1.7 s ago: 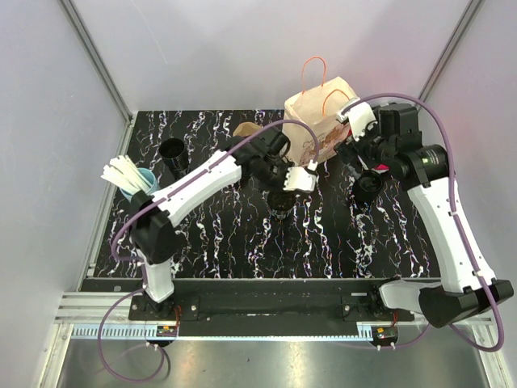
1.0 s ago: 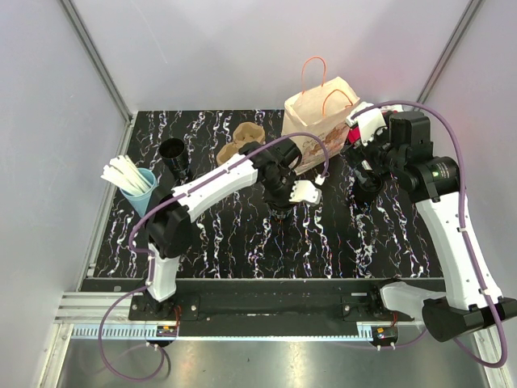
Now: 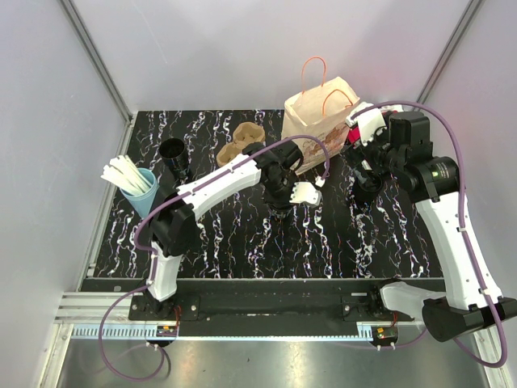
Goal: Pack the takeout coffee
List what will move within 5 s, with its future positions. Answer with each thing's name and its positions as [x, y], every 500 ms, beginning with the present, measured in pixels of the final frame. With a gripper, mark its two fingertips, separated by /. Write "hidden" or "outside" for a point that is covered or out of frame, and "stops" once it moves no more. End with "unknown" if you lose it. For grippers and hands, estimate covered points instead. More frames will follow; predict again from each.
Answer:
robot's left gripper: [280, 205]/[279, 207] [281, 199]/[279, 207] [282, 183]/[279, 200] [242, 147]/[252, 172] [242, 150]/[257, 164] [246, 165]/[260, 176] [251, 167]/[264, 178] [254, 170]/[266, 182] [257, 178]/[267, 191] [259, 182]/[269, 195] [261, 186]/[271, 199]
robot's right gripper: [356, 163]/[382, 141] [355, 164]/[382, 142] [350, 165]/[376, 144] [326, 176]/[349, 161] [304, 189]/[322, 183] [297, 185]/[313, 181] [284, 191]/[298, 189] [284, 197]/[297, 195] [282, 200]/[292, 199] [282, 197]/[289, 197] [280, 195]/[288, 195]

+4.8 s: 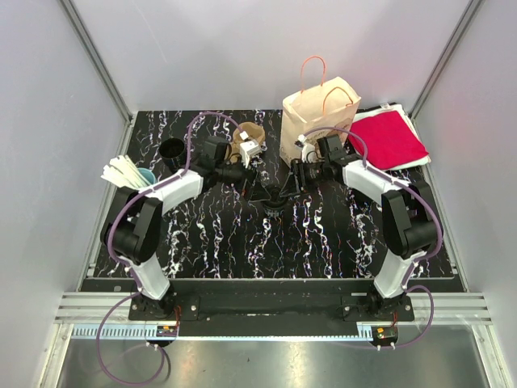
robot's left gripper: [260, 184]/[270, 197] [261, 186]/[271, 199] [261, 186]/[271, 198] [262, 187]/[272, 198] [257, 182]/[267, 193] [252, 182]/[262, 190] [254, 187]/[262, 193] [256, 191]/[261, 195] [258, 194]/[261, 195] [256, 188]/[260, 190] [258, 181]/[261, 183]

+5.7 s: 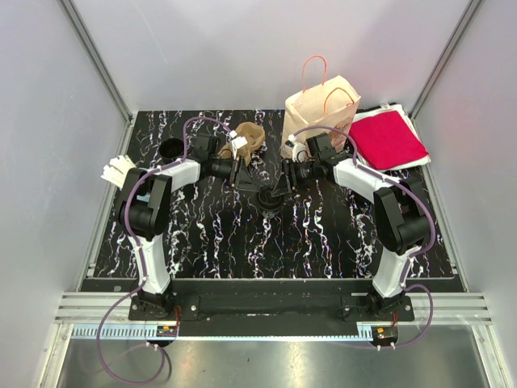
robot's left gripper: [258, 188]/[260, 190] [258, 191]/[260, 192] [257, 190]/[260, 191] [260, 185]/[263, 186] [262, 185]/[265, 187] [261, 186]/[264, 188] [261, 187]/[264, 189] [260, 189]/[264, 191] [255, 179]/[261, 183] [248, 178]/[255, 184] [245, 195]/[251, 201]

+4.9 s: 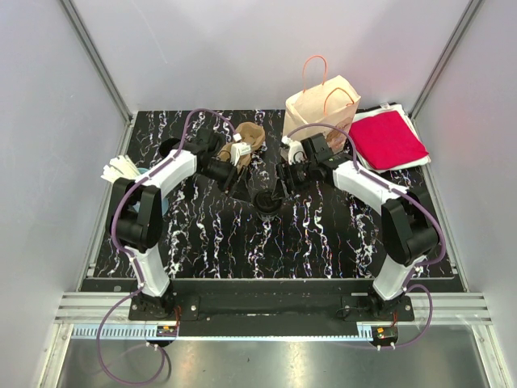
robot's left gripper: [245, 195]/[251, 201] [245, 195]/[252, 201] [251, 203]/[257, 209] [255, 197]/[261, 204] [258, 195]/[263, 201] [258, 189]/[264, 196] [258, 182]/[265, 190] [244, 174]/[255, 185] [221, 177]/[232, 189] [218, 176]/[229, 188] [213, 177]/[223, 189]
robot's right gripper: [273, 198]/[285, 194] [275, 188]/[285, 183] [283, 194]/[288, 192] [281, 199]/[285, 197] [283, 202]/[286, 200] [282, 204]/[285, 202] [282, 202]/[286, 199] [280, 189]/[290, 178] [273, 205]/[278, 194] [269, 206]/[273, 197] [274, 206]/[275, 203]

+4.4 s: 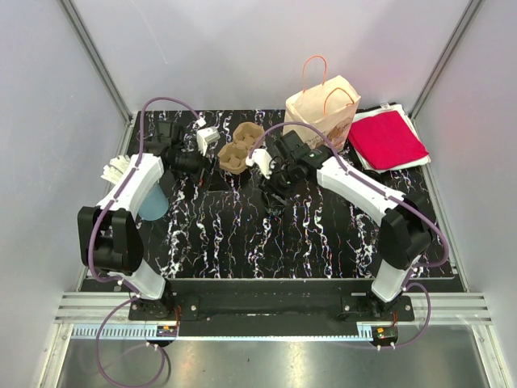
black lidded coffee cup: [275, 200] hidden hidden hidden hidden hidden hidden [391, 136] [391, 133] [393, 120] [384, 110]
paper bag with orange handles: [320, 123] [320, 123] [320, 123] [320, 123] [320, 123] [320, 123] [320, 123] [320, 123] [319, 124] [313, 137] [303, 159]
robot's left gripper: [218, 176]/[229, 188] [215, 178]/[226, 189] [210, 176]/[221, 187] [211, 151]/[222, 164] [260, 125]/[272, 150] [291, 108]/[301, 136] [306, 102]/[314, 132] [312, 115]/[318, 142] [315, 123]/[315, 124] [309, 133]/[309, 133] [295, 153]/[295, 153]
robot's right gripper: [271, 204]/[275, 195] [272, 206]/[274, 199] [273, 203]/[273, 203] [293, 174]/[293, 174] [372, 136]/[372, 136] [398, 142]/[398, 142] [398, 141]/[398, 141] [398, 141]/[398, 141] [395, 141]/[395, 141] [399, 126]/[399, 126] [389, 112]/[389, 112]

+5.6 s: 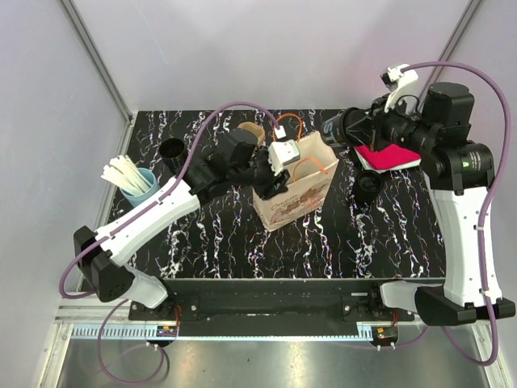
black lidded coffee cup: [343, 129] [322, 138] [304, 146] [303, 150] [304, 156] [305, 161] [306, 166] [307, 170] stops
robot's left gripper: [282, 176]/[288, 189] [272, 151]/[287, 180] [247, 122]/[267, 149] [258, 124]/[276, 148] [263, 122]/[279, 143] [267, 128]/[273, 136] stops
robot's right gripper: [350, 128]/[350, 128] [321, 133]/[321, 133] [304, 141]/[304, 141] [303, 146]/[303, 146] [300, 155]/[300, 155] [302, 160]/[302, 160] [304, 168]/[304, 168] [304, 174]/[304, 174] stops

